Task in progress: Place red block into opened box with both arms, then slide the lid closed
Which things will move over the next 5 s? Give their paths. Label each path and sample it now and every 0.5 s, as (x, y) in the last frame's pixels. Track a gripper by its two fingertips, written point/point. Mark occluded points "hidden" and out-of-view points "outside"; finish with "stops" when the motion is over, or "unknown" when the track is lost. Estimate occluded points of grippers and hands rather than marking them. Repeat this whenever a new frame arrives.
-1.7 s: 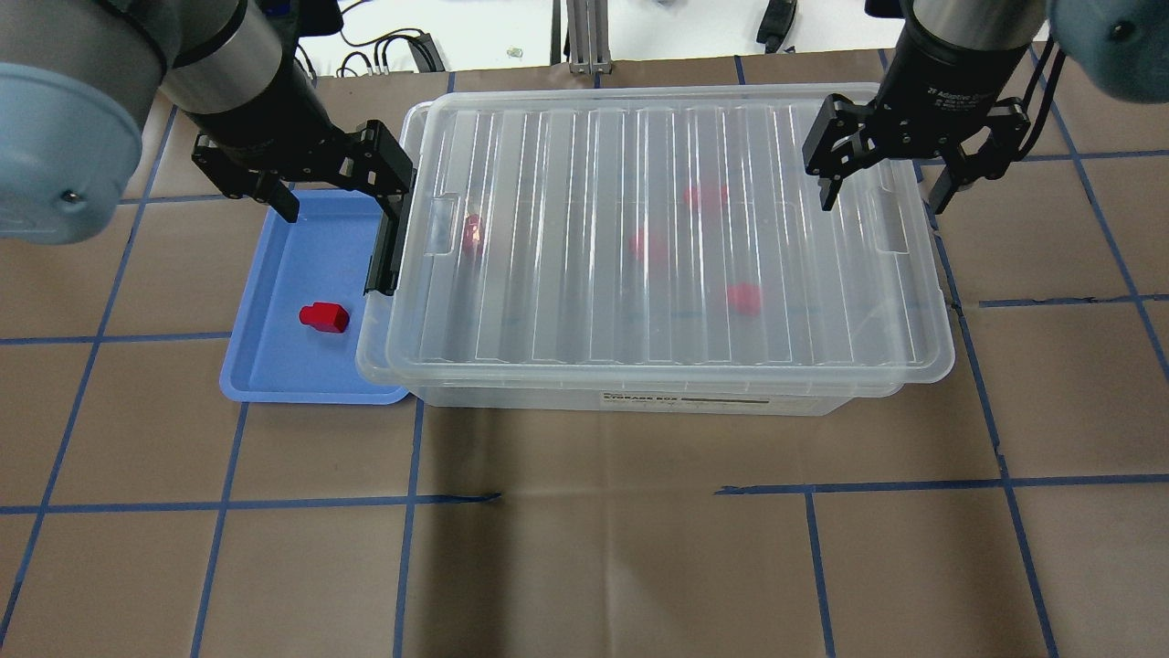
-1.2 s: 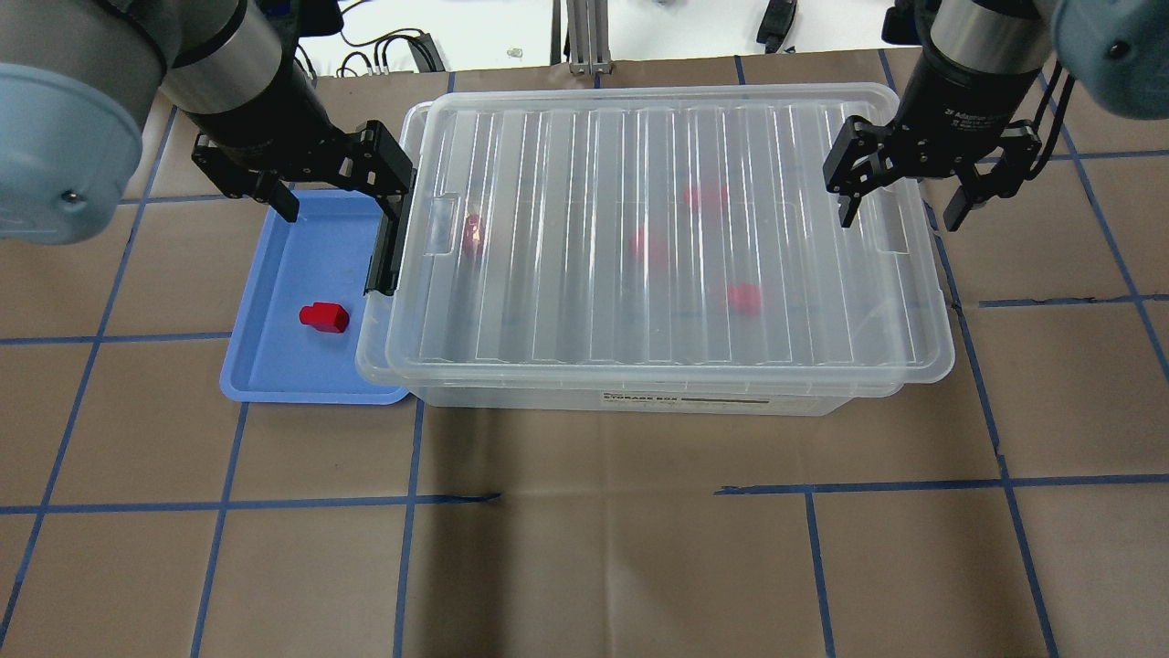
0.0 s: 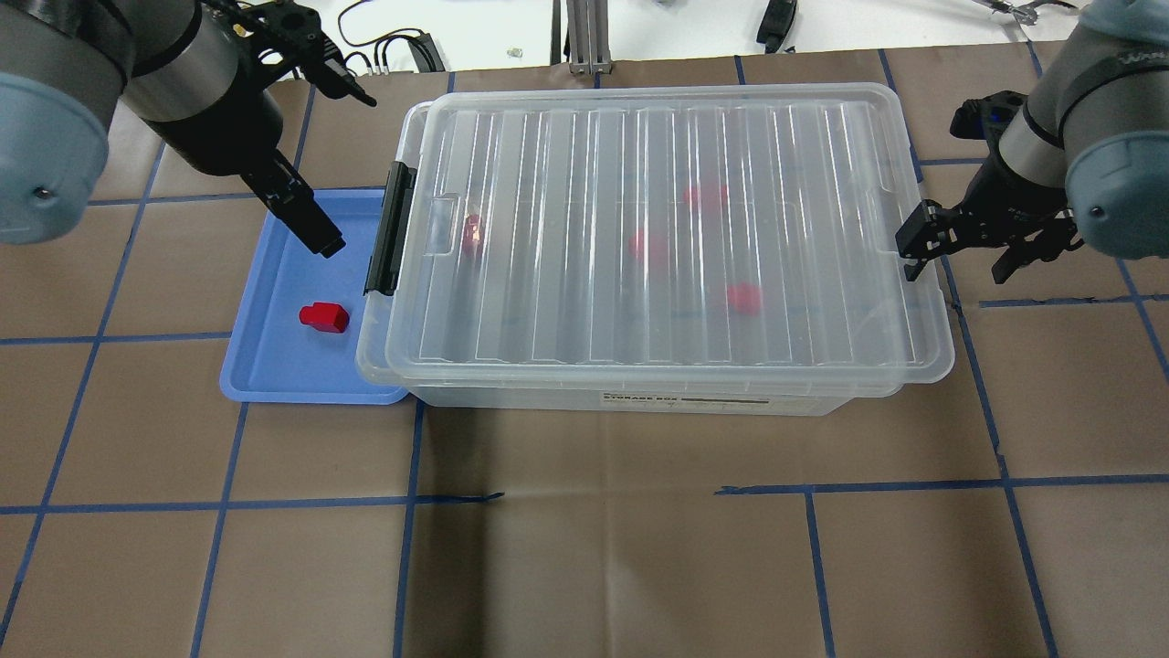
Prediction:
red block: (323, 318) (323, 318) (323, 318) (323, 318) (323, 318) (323, 318) (323, 318) (323, 318) (323, 318) (313, 301) (299, 266)
clear ribbed plastic lid: (669, 230) (734, 230) (799, 230) (818, 231) (835, 232) stops
robot's left gripper: (284, 188)/(332, 248) (251, 174)/(258, 252) (158, 174)/(157, 252) (153, 185)/(150, 258) (212, 221)/(194, 283) (265, 242)/(246, 297) (305, 275)/(287, 329) (321, 284)/(304, 336) (334, 301)/(320, 340) (323, 297)/(317, 317) (295, 260)/(290, 283)
robot's right gripper: (914, 273)/(996, 276) (974, 265)/(1056, 259) (1059, 268)/(1148, 257) (1130, 257)/outside (1157, 205)/outside (1006, 164)/(1117, 165) (868, 175)/(975, 184) (845, 183)/(951, 192) (832, 184)/(936, 195) stops

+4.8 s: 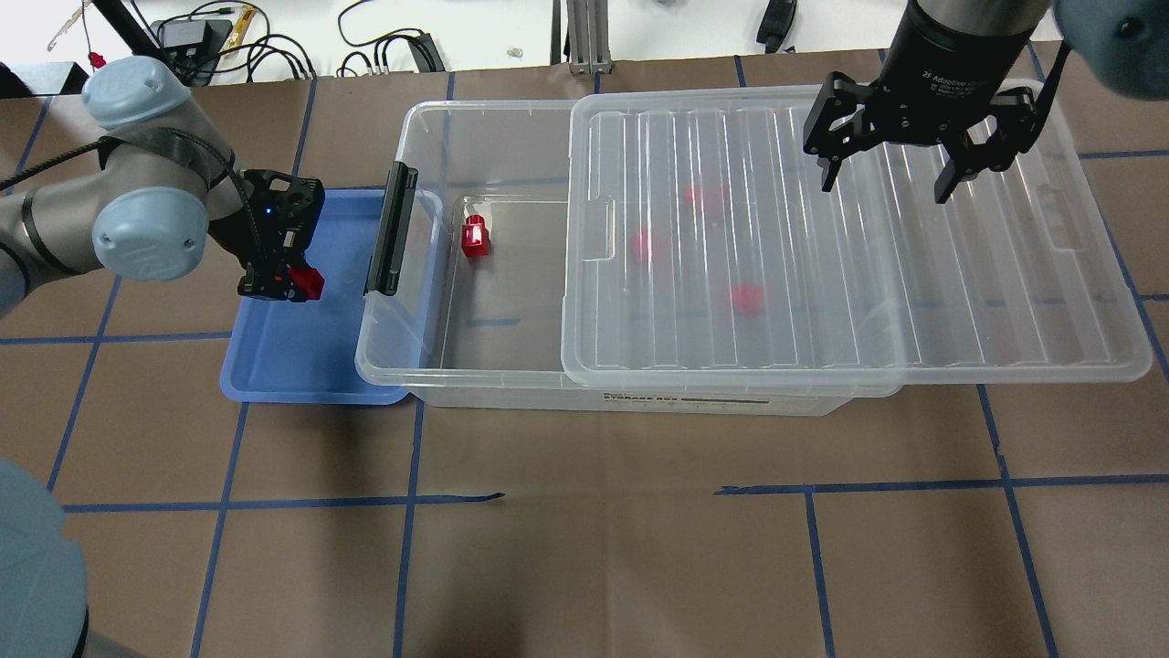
red block: (301, 281) (296, 248) (392, 226) (467, 253) (490, 286) (501, 297) stops
robot's left gripper: (308, 277)/(302, 298) (305, 241)/(301, 265) (402, 216)/(401, 242) (466, 251)/(466, 273) (494, 280)/(494, 301) (506, 291)/(506, 311) (506, 273)/(506, 318) (487, 239)/(487, 296) (457, 209)/(455, 272) (414, 193)/(420, 259) (358, 191)/(402, 247)
robot's right gripper: (830, 185)/(934, 196) (829, 187)/(933, 198) (830, 190)/(933, 201) (831, 190)/(934, 201) (830, 196)/(933, 206) (830, 198)/(932, 208) (830, 198)/(932, 208) (831, 198)/(934, 208) (890, 188)/(993, 193) (1049, 195)/(1146, 195) (1158, 235)/outside

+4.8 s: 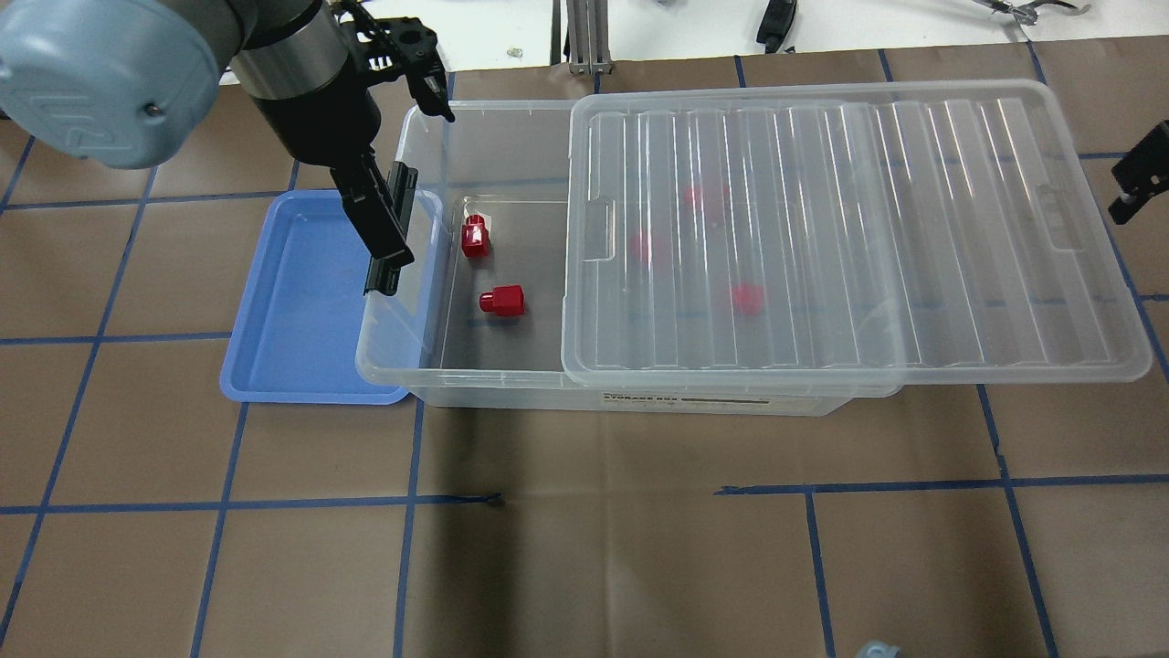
clear ribbed plastic lid: (837, 232) (837, 232) (837, 232) (813, 229) (783, 232) (729, 230) (679, 230) (664, 230) stops
robot's left gripper: (380, 197)/(405, 260) (333, 181)/(399, 225) (300, 187)/(391, 193) (291, 189)/(384, 189) (288, 189)/(380, 188) stops
robot's right gripper: (1120, 215)/outside (1167, 259)/outside (1132, 279)/outside (1089, 265)/(1167, 265) (1059, 277)/(1137, 278) (1001, 272)/(1076, 269) (946, 267)/(1021, 263) (944, 257)/(1022, 252) (936, 214)/(1027, 213) (870, 187)/(970, 196) (834, 189)/(934, 199)

